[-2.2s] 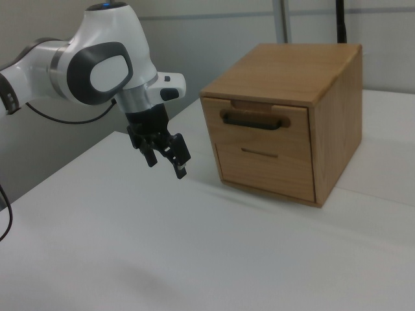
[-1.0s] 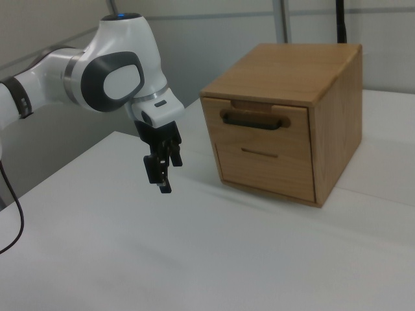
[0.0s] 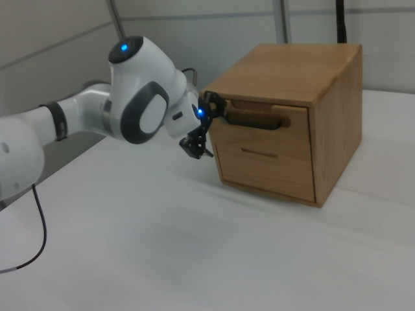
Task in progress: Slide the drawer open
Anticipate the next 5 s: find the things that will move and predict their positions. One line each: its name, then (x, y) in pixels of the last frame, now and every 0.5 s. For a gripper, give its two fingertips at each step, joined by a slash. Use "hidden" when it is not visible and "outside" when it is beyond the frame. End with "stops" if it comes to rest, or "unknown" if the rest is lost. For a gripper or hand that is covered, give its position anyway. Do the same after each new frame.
wooden drawer with black handle: (259, 124) (259, 124) (259, 124) (258, 125) (256, 128) (254, 131) (252, 134) (247, 141) (243, 147) (240, 151) (237, 155)
gripper: (211, 155)/(226, 124) (235, 138)/(245, 105) (247, 139)/(254, 112) (249, 129)/(251, 121) (248, 128)/(250, 122) (245, 131)/(247, 125) (235, 140)/(237, 134) (225, 147)/(227, 141) (215, 162)/(218, 156) (206, 167)/(209, 161) (200, 176)/(204, 170)

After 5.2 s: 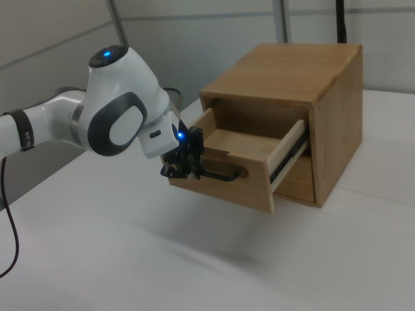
gripper: (198, 178)/(202, 172) (188, 183)/(192, 177) (187, 172)/(190, 167) (171, 181)/(184, 159) (153, 196)/(155, 172) (173, 195)/(153, 182) (176, 193)/(148, 183) (166, 191)/(139, 179) (167, 191)/(139, 179) (168, 192)/(141, 180) (179, 186)/(151, 176)

